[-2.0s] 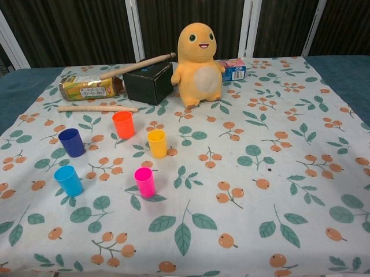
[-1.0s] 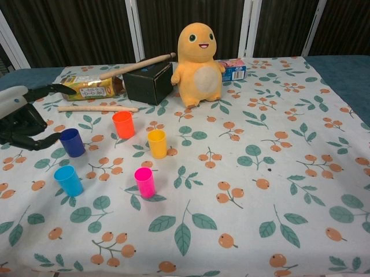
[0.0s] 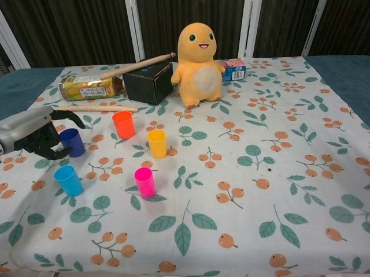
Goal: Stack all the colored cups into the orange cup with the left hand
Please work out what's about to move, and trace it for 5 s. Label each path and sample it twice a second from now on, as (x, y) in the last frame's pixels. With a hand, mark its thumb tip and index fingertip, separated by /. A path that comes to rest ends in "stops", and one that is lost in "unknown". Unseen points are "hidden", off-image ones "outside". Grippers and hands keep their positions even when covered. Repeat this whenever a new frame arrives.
dark blue cup: (72, 143) (71, 142) (82, 108) (109, 97) (116, 113) (121, 123) (121, 123) (121, 123) hidden (121, 123) (121, 123)
yellow cup: (157, 144) (157, 144) (157, 144) (157, 144) (157, 144) (157, 144) (157, 144) (157, 144) (153, 137) (134, 106) (118, 110)
five-fingered robot hand: (71, 149)/(83, 128) (71, 146)/(79, 132) (80, 111)/(87, 97) (109, 101)/(116, 86) (117, 118)/(122, 98) (129, 126)/(128, 83) (147, 149)/(154, 105) (157, 156)/(167, 124) (154, 145)/(160, 129) (135, 113)/(137, 95) (119, 114)/(123, 91)

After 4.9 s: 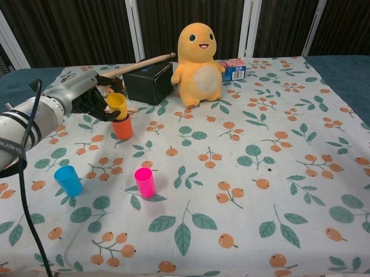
yellow cup: (117, 107) (121, 123) stops
light blue cup: (69, 181) (69, 181) (69, 181) (69, 181) (75, 177) (77, 172) (77, 140) (106, 94) (125, 97) (118, 102) (118, 108)
five-fingered robot hand: (119, 113)/(123, 95) (120, 119)/(122, 78) (103, 133)/(117, 85) (69, 182)/(91, 131) (68, 188)/(82, 149) (70, 187)/(76, 158) (77, 154)/(75, 125) (106, 108)/(104, 81) (125, 110)/(124, 86) (117, 114)/(117, 91) (117, 121)/(119, 99)

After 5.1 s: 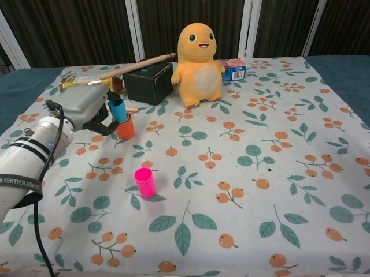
light blue cup: (118, 110) (123, 121) stops
pink cup: (145, 182) (145, 182) (145, 182) (145, 182) (144, 182) (144, 182) (139, 150) (123, 86) (125, 98) (117, 103) (119, 111)
five-fingered robot hand: (117, 123)/(119, 102) (116, 122)/(127, 103) (104, 165)/(127, 120) (113, 208)/(137, 155) (142, 199)/(160, 156) (145, 194)/(156, 173) (142, 160)/(150, 147) (127, 95)/(128, 76) (129, 106)/(128, 87) (120, 111)/(121, 94) (121, 118)/(123, 101)

